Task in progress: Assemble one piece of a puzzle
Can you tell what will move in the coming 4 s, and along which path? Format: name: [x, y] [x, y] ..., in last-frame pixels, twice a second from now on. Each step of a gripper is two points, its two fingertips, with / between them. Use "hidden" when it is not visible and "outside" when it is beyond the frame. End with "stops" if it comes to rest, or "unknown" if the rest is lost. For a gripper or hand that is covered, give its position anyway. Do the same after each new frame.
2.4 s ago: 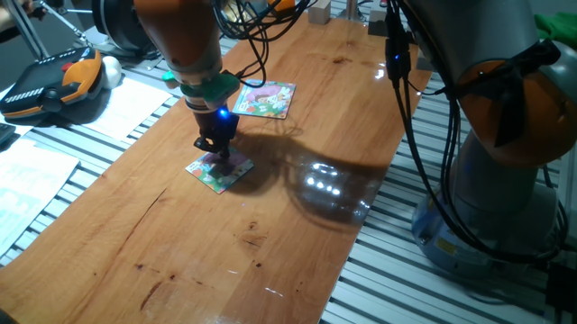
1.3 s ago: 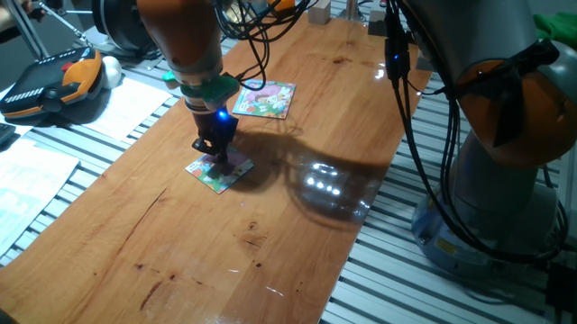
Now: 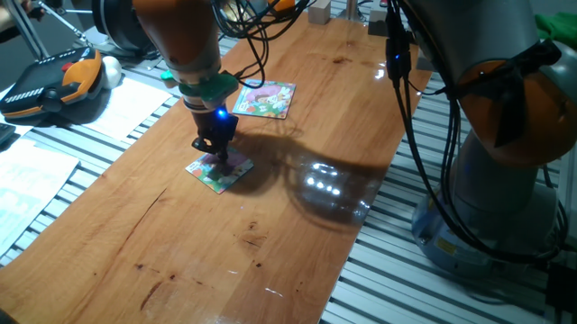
gripper: [222, 156]/[222, 156] [222, 158]/[222, 158] [222, 158]/[222, 158] [223, 155]/[223, 155] [226, 143]/[226, 143] [233, 131]/[233, 131] [236, 126]/[236, 126] [240, 123]/[240, 123] [241, 122]/[241, 122]

